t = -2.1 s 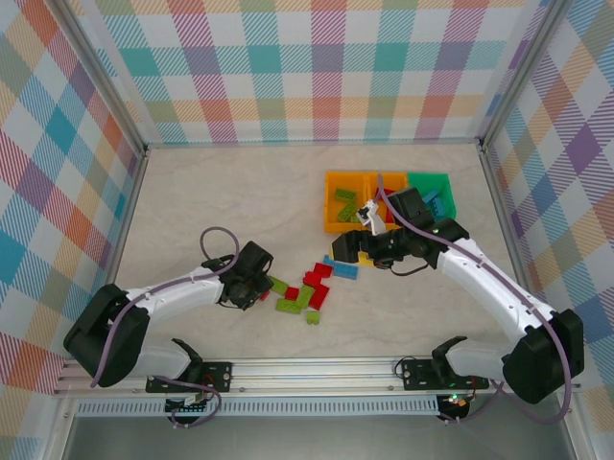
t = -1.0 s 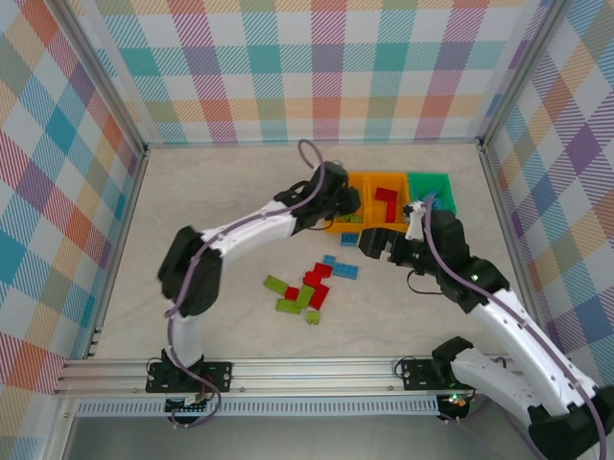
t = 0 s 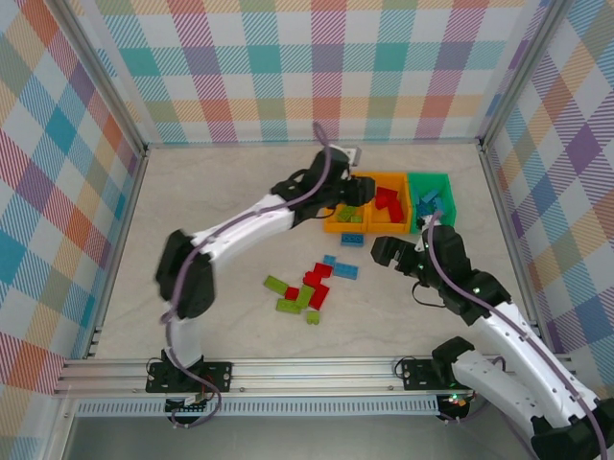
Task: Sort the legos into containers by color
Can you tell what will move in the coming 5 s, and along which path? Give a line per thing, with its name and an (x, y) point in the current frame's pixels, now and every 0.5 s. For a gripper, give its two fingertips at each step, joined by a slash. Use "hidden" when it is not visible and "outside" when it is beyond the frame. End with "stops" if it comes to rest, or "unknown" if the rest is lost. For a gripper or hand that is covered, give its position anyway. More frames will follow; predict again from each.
long green brick: (276, 285) (276, 285) hidden hidden hidden hidden (335, 212) stops
robot's left gripper: (357, 185)/(372, 187) (271, 223)/(287, 239) (234, 296)/(241, 329) (235, 303)/(239, 347) (243, 291)/(251, 334) (249, 256)/(276, 283) (246, 259)/(279, 263) (266, 279)/(290, 279) (283, 282)/(301, 284) (285, 288)/(298, 289) (280, 285)/(292, 286)
robot's right gripper: (376, 244)/(406, 253) (312, 265)/(341, 262) (273, 287)/(295, 269) (280, 282)/(289, 274) (289, 268)/(297, 262) (345, 196)/(354, 194) (336, 192)/(353, 190) (337, 241)/(360, 237) (339, 254)/(365, 250) stops

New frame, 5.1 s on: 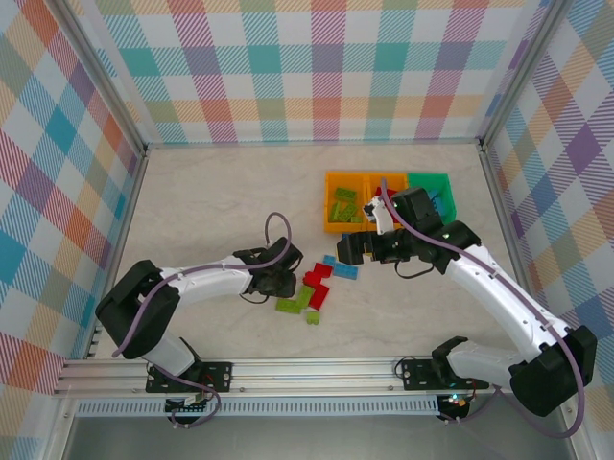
medium blue brick: (352, 240) (352, 240) (352, 240) (352, 240) (352, 240) hidden hidden hidden (425, 203) (425, 204) hidden
robot's left gripper: (276, 285)/(288, 286) (284, 275)/(292, 276) (366, 184)/(374, 185) (383, 177)/(398, 181) (320, 197)/(337, 211) (251, 251)/(271, 287) (263, 266)/(276, 307) (266, 267)/(277, 308) (264, 269)/(275, 310) (261, 266)/(276, 304) (284, 253)/(314, 267)
robot's right gripper: (337, 253)/(363, 251) (337, 256)/(362, 254) (373, 244)/(404, 242) (379, 249)/(412, 250) (358, 251)/(391, 255) (338, 238)/(370, 240) (344, 237)/(362, 239) (370, 228)/(389, 232) (425, 191)/(443, 201) (416, 180)/(441, 196) (355, 220)/(381, 228)

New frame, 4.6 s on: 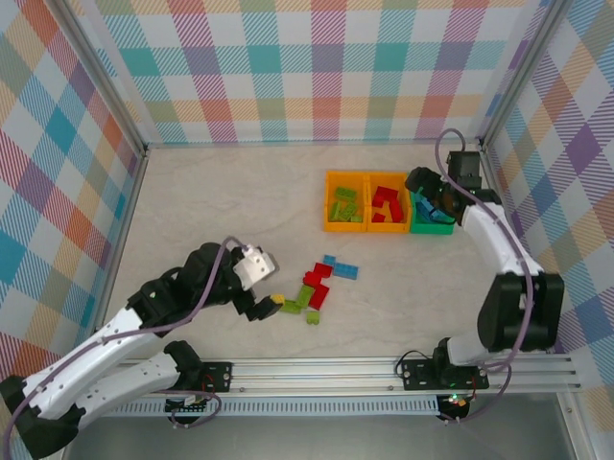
small red brick: (312, 280) hidden hidden hidden hidden hidden hidden hidden (384, 208) stops
long blue brick: (345, 271) (345, 271) (345, 271) (345, 271) (345, 271) (345, 271) hidden hidden hidden (345, 271) (380, 228)
robot's left gripper: (262, 260)/(281, 295) (286, 260)/(317, 271) (303, 270)/(326, 277) (306, 275)/(319, 279) (310, 256)/(323, 260) (380, 190)/(392, 195) (389, 185)/(410, 195) (330, 192)/(355, 213) (277, 268)/(281, 311) (277, 283)/(274, 324) (279, 281)/(278, 322)
robot's right gripper: (412, 181)/(437, 197) (351, 238)/(377, 246) (354, 252)/(380, 259) (354, 255)/(381, 262) (357, 255)/(383, 260) (388, 243)/(419, 246) (395, 245)/(428, 250) (368, 253)/(399, 250) (334, 285)/(354, 260) (342, 279)/(350, 266) (355, 251)/(362, 244)

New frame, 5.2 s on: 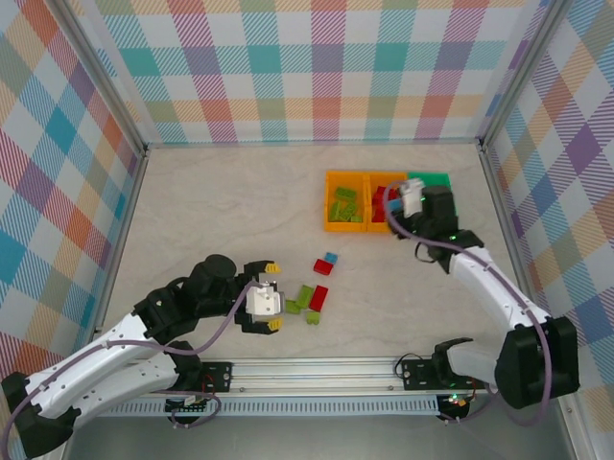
medium red brick: (323, 267) (323, 267) (323, 267) (323, 267) (322, 267) (320, 267) hidden hidden hidden hidden (386, 210)
long blue brick: (399, 204) (410, 205) (420, 207) (429, 208) stops
robot's left gripper: (279, 273)/(282, 315) (280, 272)/(284, 314) (278, 269)/(285, 308) (287, 245)/(313, 266) (309, 258)/(337, 269) (315, 264)/(328, 269) (338, 232)/(351, 237) (392, 183)/(405, 191) (384, 176)/(407, 189) (333, 201)/(357, 223) (257, 271)/(284, 271)
robot's right gripper: (389, 215)/(398, 212) (429, 180)/(439, 184) (418, 176)/(437, 185) (363, 251)/(384, 251) (365, 273)/(388, 277) (360, 266)/(384, 271) (368, 255)/(395, 256) (388, 250)/(418, 253) (390, 253)/(420, 257) (380, 253)/(409, 258) (369, 250)/(397, 255)

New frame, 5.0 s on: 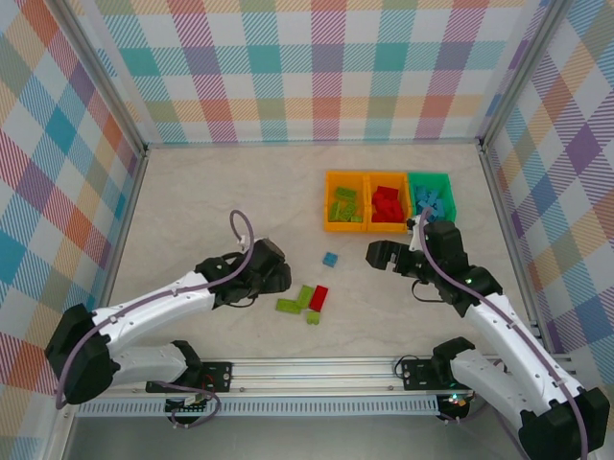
long green brick: (289, 307) (289, 308) (290, 309) (290, 310) (290, 310) (290, 310) hidden hidden hidden hidden (341, 197)
long green brick: (304, 296) (304, 296) (304, 296) (304, 296) hidden hidden hidden (300, 284) (299, 285) (299, 286) (304, 274)
robot's left gripper: (256, 276)/(282, 274) (267, 300)/(279, 295) (269, 303)/(278, 300) (276, 300)/(295, 307) (280, 294)/(288, 324) (283, 306)/(285, 319) (280, 297)/(281, 302) (325, 234)/(329, 240) (334, 187)/(353, 200) (305, 179)/(328, 196) (241, 258)/(256, 294)
robot's right gripper: (369, 250)/(396, 255) (371, 253)/(398, 257) (370, 256)/(397, 261) (368, 254)/(395, 260) (369, 255)/(396, 259) (370, 257)/(396, 258) (367, 262)/(393, 261) (355, 272)/(375, 265) (362, 272)/(384, 265) (342, 283)/(366, 269) (293, 300)/(308, 276)

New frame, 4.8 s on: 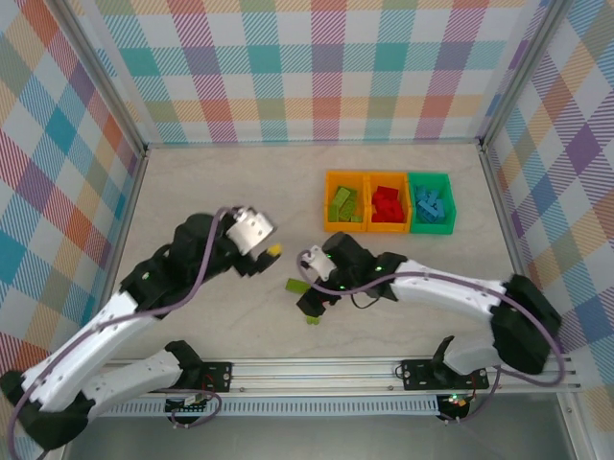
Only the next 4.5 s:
long green brick: (298, 287) (312, 255) (326, 224) (338, 200) (343, 208) (343, 209) (343, 209) (343, 209) hidden (343, 209)
long red brick: hidden hidden hidden (319, 298) (319, 298) hidden hidden hidden hidden (386, 204)
robot's left gripper: (257, 217)/(278, 244) (243, 284)/(250, 324) (248, 283)/(252, 323) (247, 266)/(260, 304) (238, 245)/(264, 275) (284, 261)/(313, 277) (308, 294)/(330, 305) (320, 294)/(329, 298) (382, 211)/(391, 215) (379, 183)/(397, 189)
robot's right gripper: (301, 301)/(320, 275) (291, 295)/(301, 277) (300, 285)/(305, 277) (338, 197)/(346, 194) (332, 194)/(354, 187) (360, 238)/(387, 236) (369, 255)/(398, 254) (370, 257)/(399, 256) (385, 254)/(414, 256) (394, 257)/(424, 262)

